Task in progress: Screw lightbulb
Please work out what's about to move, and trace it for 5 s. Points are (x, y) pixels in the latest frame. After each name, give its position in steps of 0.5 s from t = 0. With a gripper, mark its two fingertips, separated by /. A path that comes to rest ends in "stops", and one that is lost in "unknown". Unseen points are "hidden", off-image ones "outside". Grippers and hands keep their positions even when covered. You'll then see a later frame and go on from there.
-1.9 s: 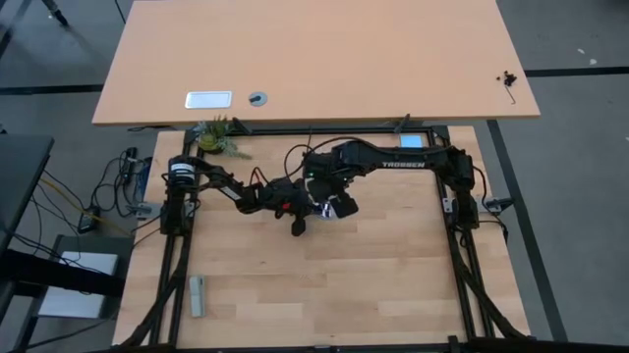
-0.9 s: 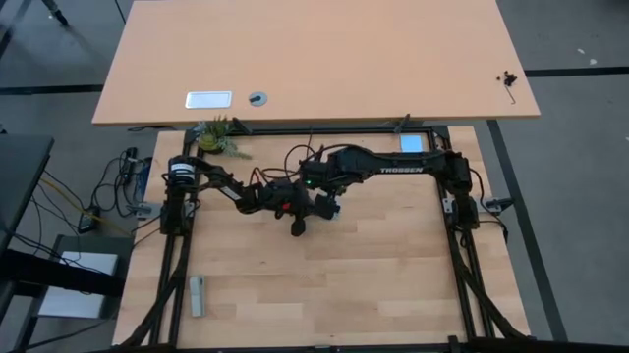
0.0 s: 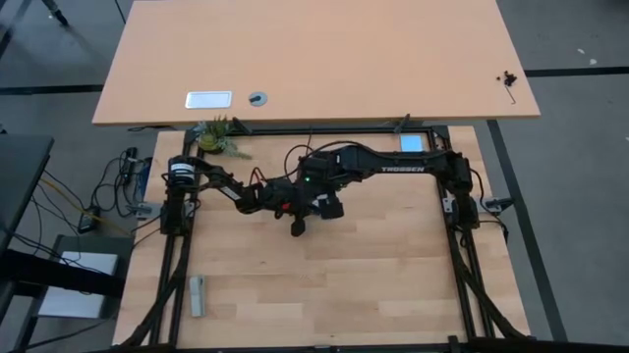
white light bulb: (324, 200) (326, 200) (325, 199) (329, 200) hidden (352, 205) (355, 203) (360, 200) (376, 200) (392, 207) (395, 224)
robot's right gripper: (321, 202)/(318, 183) (317, 202)/(322, 182) (322, 201)/(321, 182) (321, 197)/(321, 181) (345, 194)/(347, 179) (350, 211)/(353, 199) (344, 206)/(348, 191) (337, 196)/(342, 176) (344, 202)/(344, 191) (338, 197)/(338, 197) (338, 197)/(338, 197)

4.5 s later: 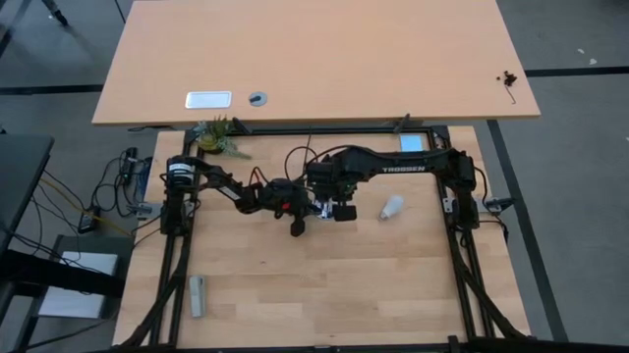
white light bulb: (392, 207) (395, 224) (398, 240) (387, 251) (372, 254) (356, 249) (350, 245) (354, 248) (365, 253) (378, 253) (389, 251)
robot's left gripper: (321, 211)/(321, 211) (320, 210)/(320, 210) (320, 209)/(320, 209) (320, 207)/(320, 207) (320, 207)/(320, 207) (321, 204)/(321, 204) (318, 197)/(318, 197) (309, 188)/(309, 188) (297, 184)/(297, 184) (293, 183)/(293, 183) (278, 184)/(278, 184)
robot's right gripper: (338, 197)/(338, 197) (338, 197)/(338, 197) (352, 192)/(352, 191) (357, 197)/(357, 197) (366, 197)/(366, 197) (377, 197)/(377, 197) stops

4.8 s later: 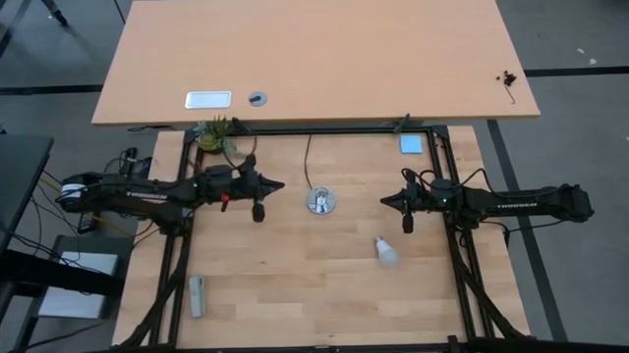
white light bulb: (386, 252) (394, 248) (399, 237) (400, 222) (399, 218) (400, 225) (399, 239) (394, 248) (392, 250) (393, 248) (397, 239)
robot's left gripper: (285, 184)/(285, 184) (265, 184)/(265, 184) (258, 187)/(258, 188) (254, 189)/(254, 189) (252, 190)/(252, 190) (245, 187)/(245, 187) stops
robot's right gripper: (381, 200)/(381, 200) (381, 201)/(381, 200) (381, 200)/(381, 200) (381, 200)/(381, 200) (381, 200)/(381, 200) (381, 200)/(381, 200) (383, 195)/(383, 195) (392, 191)/(392, 191) (392, 186)/(392, 185) stops

